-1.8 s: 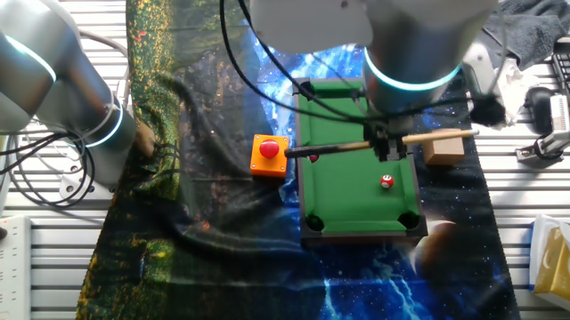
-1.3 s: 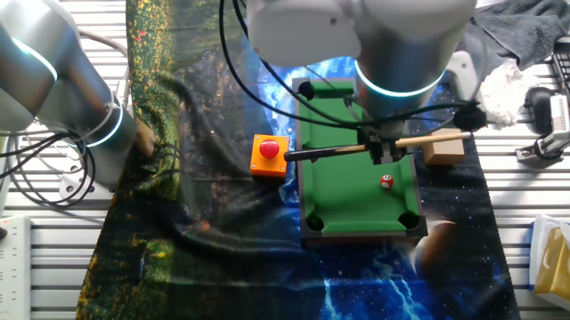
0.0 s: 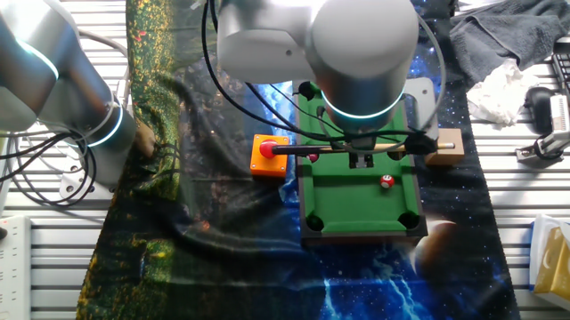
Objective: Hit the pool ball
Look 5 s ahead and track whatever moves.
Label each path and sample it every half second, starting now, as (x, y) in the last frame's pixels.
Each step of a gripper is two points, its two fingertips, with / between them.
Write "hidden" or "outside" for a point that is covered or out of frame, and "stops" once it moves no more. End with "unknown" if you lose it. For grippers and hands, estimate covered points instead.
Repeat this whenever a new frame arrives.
black and tan miniature pool cue: (363, 148) (363, 149) (363, 149) (363, 147) (361, 146) (363, 143) (370, 137) (373, 135) stops
gripper: (357, 147)/(358, 153) (358, 148)/(358, 154) (358, 147)/(358, 153) (358, 147)/(358, 153) (357, 147)/(359, 152) (359, 145)/(363, 149) (369, 138)/(373, 142) stops

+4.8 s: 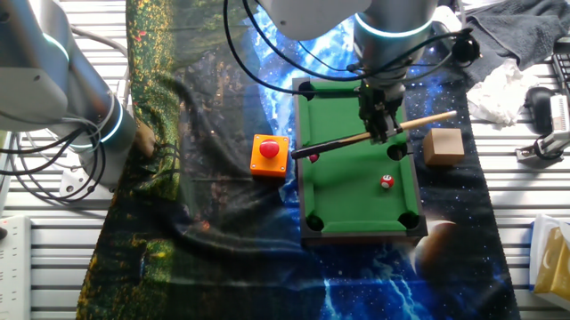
black and tan miniature pool cue: (374, 134) (373, 130) (369, 124) (362, 117) (356, 114) stops
gripper: (371, 135)/(373, 140) (370, 135)/(374, 140) (367, 126)/(371, 131) (358, 115)/(361, 120) (352, 113)/(355, 118) (349, 114)/(352, 119) (349, 115)/(351, 120) (349, 108)/(357, 123) (349, 96)/(368, 123) (357, 125)/(372, 144) (367, 153)/(369, 156)

